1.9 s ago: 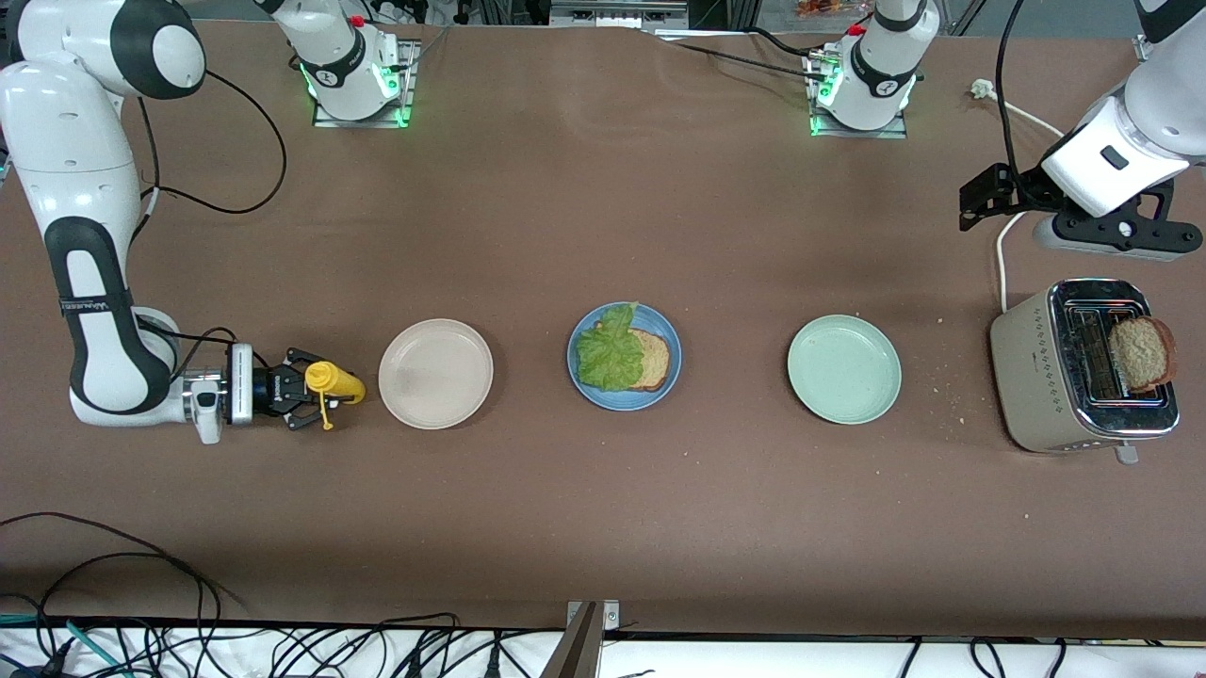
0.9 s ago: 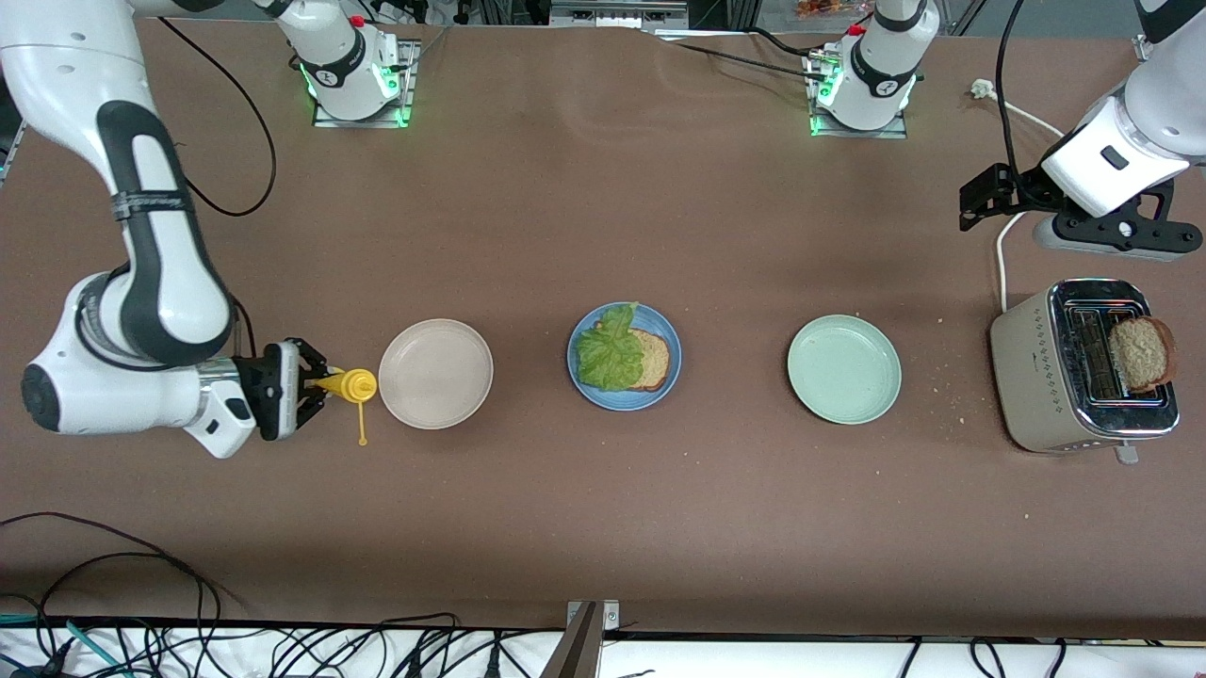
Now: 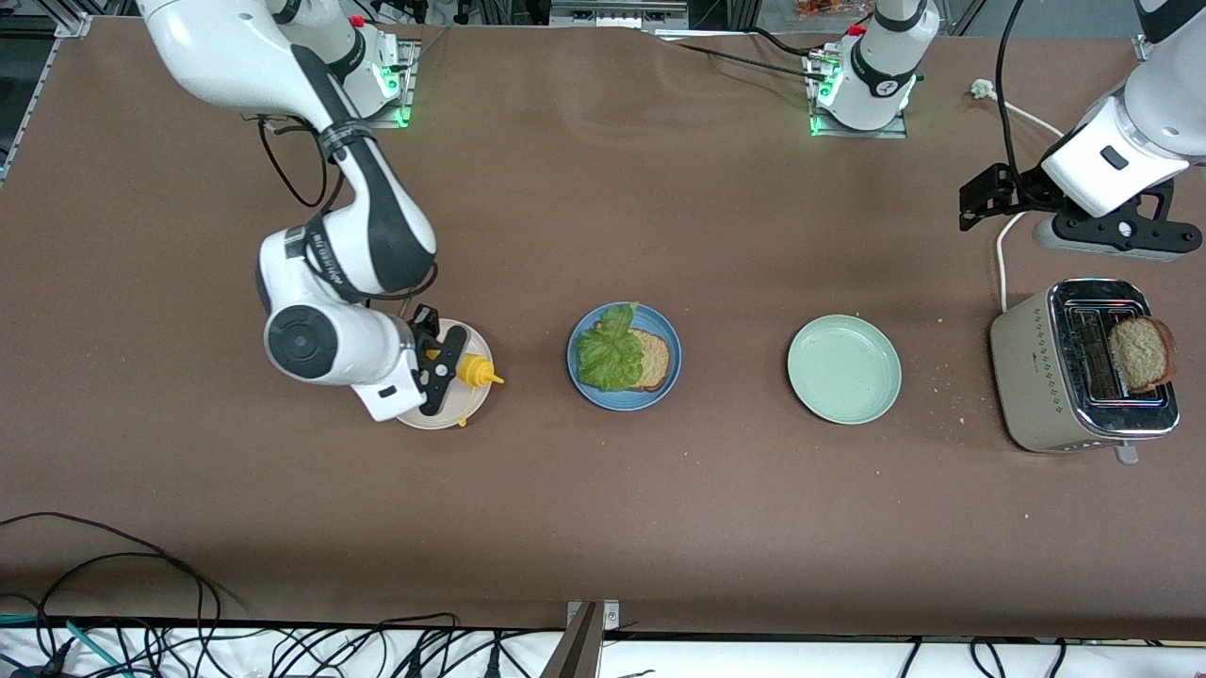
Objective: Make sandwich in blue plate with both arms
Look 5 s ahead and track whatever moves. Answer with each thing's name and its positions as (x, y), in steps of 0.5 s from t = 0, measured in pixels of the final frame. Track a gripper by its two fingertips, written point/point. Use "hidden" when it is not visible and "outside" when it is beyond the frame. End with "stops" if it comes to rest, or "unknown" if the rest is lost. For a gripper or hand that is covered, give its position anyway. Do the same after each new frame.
yellow mustard bottle: (469, 369) (512, 350) (528, 332) (538, 319) (535, 321) (528, 325) (493, 351) (425, 381) (359, 385) (326, 384) (337, 379)
robot's right gripper: (430, 355)/(433, 348) (475, 332)/(479, 326) (502, 318)/(506, 312) (514, 314)/(517, 309) (511, 317)/(514, 312) (506, 323)/(509, 318) (467, 341)/(471, 335) (389, 369)/(392, 362) (345, 383)/(345, 376) (333, 384)/(332, 377) (348, 381)/(347, 375)

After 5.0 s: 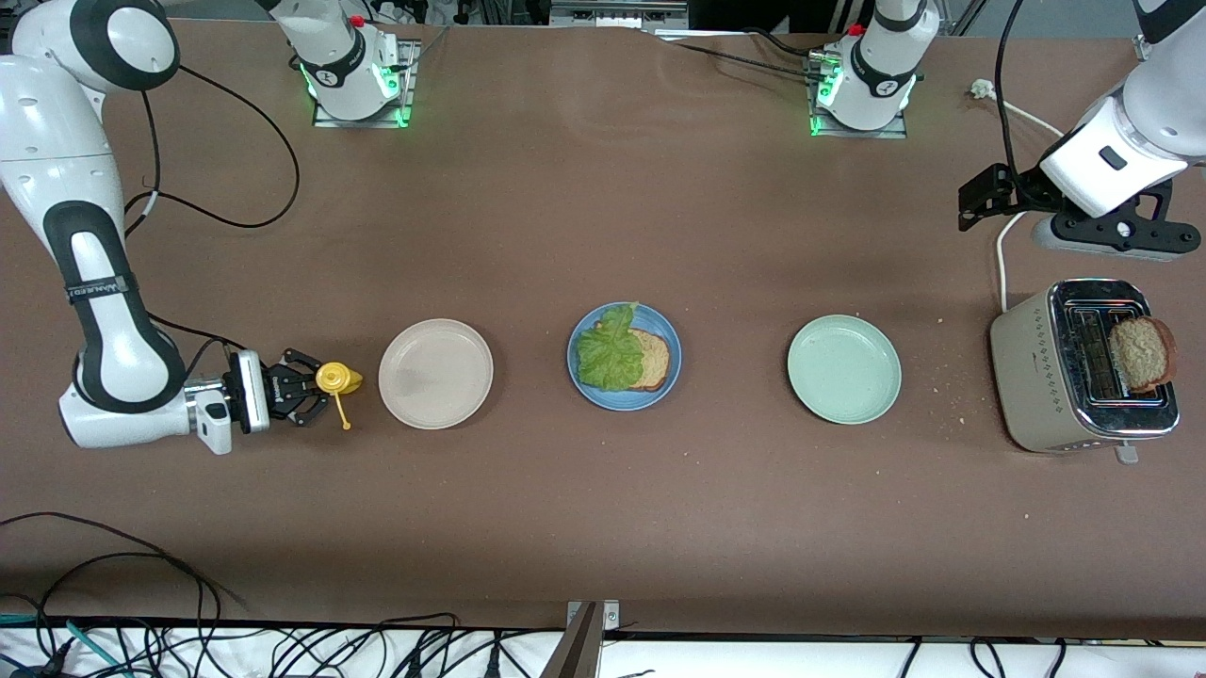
robot's left gripper: (964, 223)/(1038, 233) (964, 223)/(1038, 233) (964, 223)/(1038, 233) (964, 223)/(1038, 233) (984, 234)/(1058, 241) (1071, 302)/(1140, 309) (1142, 340)/outside (1152, 352)/(1188, 360) (1154, 357)/(1160, 358) (1167, 355)/(1173, 357) (1186, 317)/(1192, 319)
robot's right gripper: (349, 381)/(348, 375) (354, 391)/(351, 374) (335, 419)/(330, 370) (313, 423)/(306, 373) (256, 436)/(255, 382) (204, 427)/(221, 369) (183, 389)/(222, 342) (166, 331)/(222, 298) (148, 274)/(218, 251) (108, 263)/(182, 245) (108, 260)/(182, 245)

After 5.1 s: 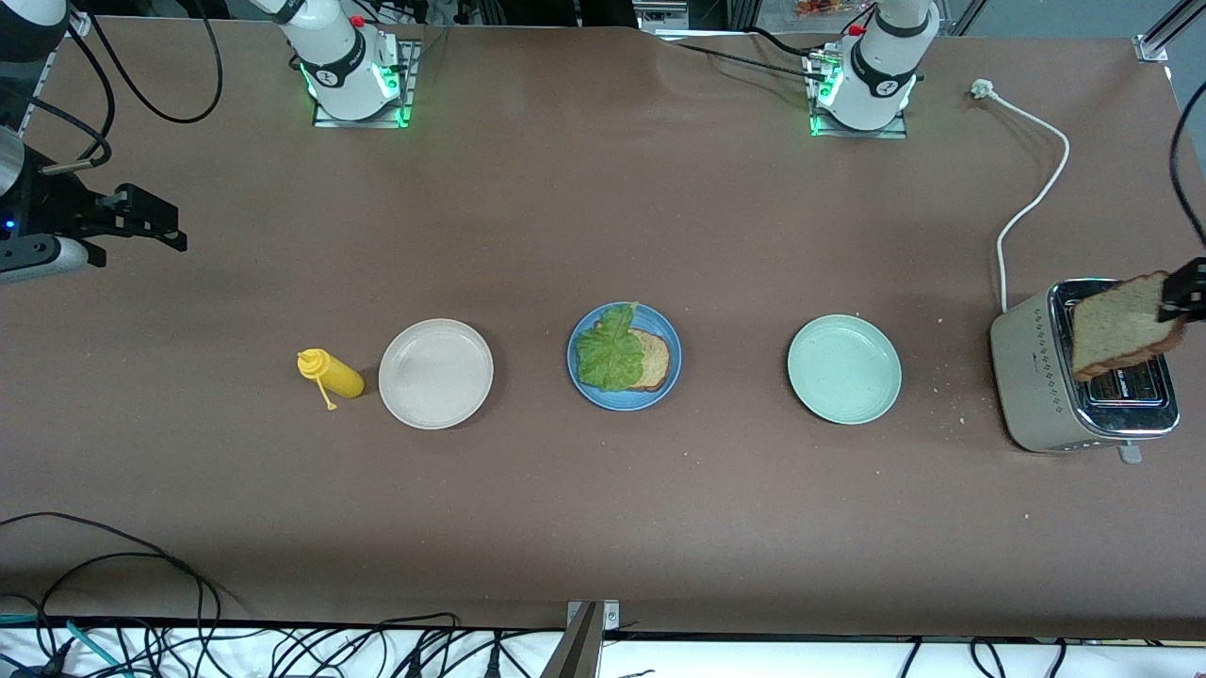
slice of brown bread: (1127, 326) (946, 327) (765, 327) (664, 333) (633, 343) stops
robot's left gripper: (1157, 315)/(1163, 318) (960, 299)/(965, 302) (745, 310)/(748, 312) (650, 339)/(653, 340) (637, 352)/(644, 354) (670, 365)/(698, 376) (742, 372)/(779, 393) (859, 325)/(920, 351) (927, 264)/(1000, 286) (942, 225)/(1017, 245) (944, 222)/(1019, 241)

